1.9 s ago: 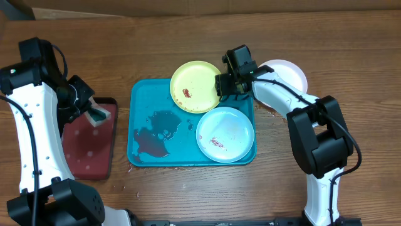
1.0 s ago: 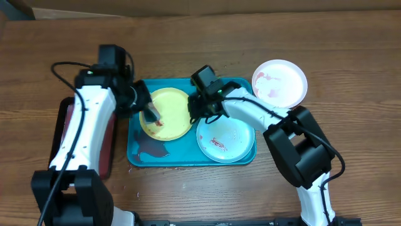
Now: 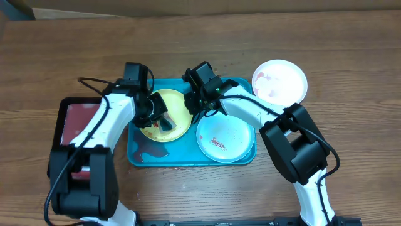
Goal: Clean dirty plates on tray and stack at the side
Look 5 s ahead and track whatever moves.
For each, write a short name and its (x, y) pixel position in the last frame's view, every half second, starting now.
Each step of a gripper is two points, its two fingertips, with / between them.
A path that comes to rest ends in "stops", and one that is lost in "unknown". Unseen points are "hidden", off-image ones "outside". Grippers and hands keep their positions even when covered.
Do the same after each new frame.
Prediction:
yellow plate: (165, 116) (165, 115) (164, 117) (164, 119) (163, 121) (166, 117) (169, 114) (170, 115) (169, 111) (168, 91) (174, 70)
green sponge: (164, 122) (162, 124) (159, 123) (156, 123) (153, 122) (157, 112) (158, 104) (143, 110) (120, 115) (84, 114) (77, 117)
robot's left gripper: (161, 116)/(161, 116) (156, 119)/(156, 119) (145, 99)/(145, 99) (173, 108)/(173, 108) (147, 119)/(147, 118) (127, 105)/(127, 105) (166, 106)/(166, 106) (161, 123)/(161, 123) (113, 99)/(114, 99) (66, 117)/(66, 117) (67, 116)/(67, 116)
robot's right gripper: (189, 104)/(193, 102) (191, 104)/(191, 104) (191, 105)/(191, 105) (191, 105)/(191, 105) (189, 107)/(189, 107) (194, 105)/(194, 105) (196, 103)/(196, 103) (196, 103)/(196, 103) (196, 102)/(196, 102) (180, 68)/(180, 68) (185, 58)/(185, 58)

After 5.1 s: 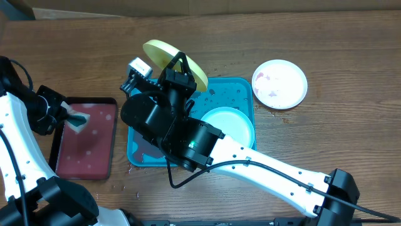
yellow plate: (175, 65) (232, 60) (287, 59) (283, 76) (279, 83) stops
light blue plate: (225, 134) (225, 134) (225, 134) (225, 134) (225, 134) (225, 134) (225, 134) (222, 134) (215, 133) (187, 126) (186, 121)
green sponge: (75, 118) (75, 118) (76, 117) (76, 116) (76, 116) (77, 116) (77, 116) (80, 114) (87, 109) (171, 114) (183, 124)
robot's left gripper: (67, 116)/(67, 116) (68, 116)/(68, 115) (69, 114)/(69, 114) (69, 114)/(69, 113) (69, 113)/(69, 113) (69, 113)/(69, 113) (70, 112)/(70, 112) (70, 112)/(70, 112) (83, 106)/(83, 106) (168, 111)/(168, 111) (182, 116)/(183, 116)
robot's right gripper: (187, 58)/(187, 58) (256, 54)/(256, 54) (322, 66)/(322, 66) (304, 80)/(322, 87) (249, 98)/(264, 95) (236, 125)/(253, 111) (234, 122)/(250, 107) (234, 125)/(249, 112) (236, 118)/(236, 118) (215, 120)/(215, 120) (214, 119)/(214, 119)

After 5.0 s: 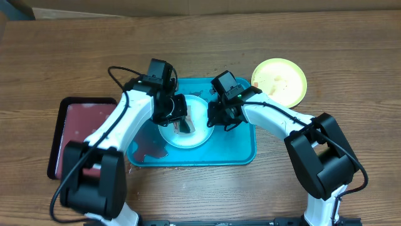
light blue plate: (186, 121) (185, 121) (185, 121) (185, 121) (186, 122) (178, 107) (174, 75) (185, 59) (196, 64) (241, 64) (300, 55)
green sponge: (183, 124) (167, 120) (163, 119) (175, 124) (162, 118) (108, 119) (88, 129) (91, 136) (89, 141) stops
robot's left gripper: (182, 116)/(183, 116) (173, 119)/(173, 119) (158, 92)/(159, 92) (183, 121)/(184, 121) (149, 120)/(149, 120) (94, 98)/(94, 98) (83, 131)/(83, 131) (85, 134)/(86, 132) (77, 144)/(91, 125) (59, 128)/(80, 100) (88, 125)/(109, 100)
robot's right gripper: (214, 119)/(214, 119) (214, 119)/(214, 119) (214, 119)/(214, 119) (214, 119)/(214, 119) (213, 121)/(213, 121) (208, 100)/(208, 100) (199, 65)/(199, 65) (198, 62)/(198, 62) (215, 62)/(215, 62) (247, 67)/(247, 67) (327, 70)/(327, 70)

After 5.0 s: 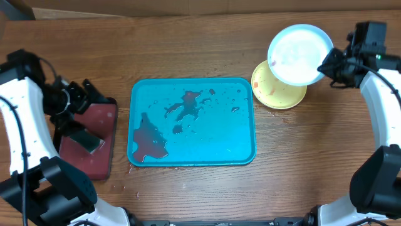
light blue plate: (300, 55) (290, 72) (279, 83) stops
robot's left gripper: (88, 125)/(109, 100) (107, 117)/(130, 96) (99, 117)/(125, 98) (102, 172)/(135, 158) (97, 213)/(134, 197) stops
robot's right gripper: (327, 70)/(327, 70) (309, 83)/(318, 88) (301, 85)/(316, 93) (303, 126)/(324, 132) (301, 136)/(333, 141) (301, 136)/(333, 141) (300, 128)/(335, 126) (288, 128)/(320, 122) (293, 127)/(325, 126) stops

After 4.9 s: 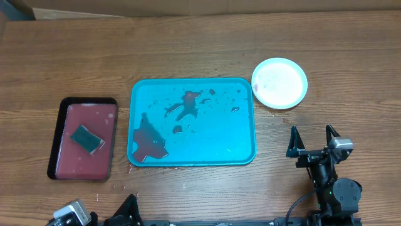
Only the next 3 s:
robot's left gripper: (97, 213)/(133, 196) (101, 155)/(144, 163) (108, 129)/(145, 133) (100, 134)/(132, 127) (102, 136)/(135, 131) stops

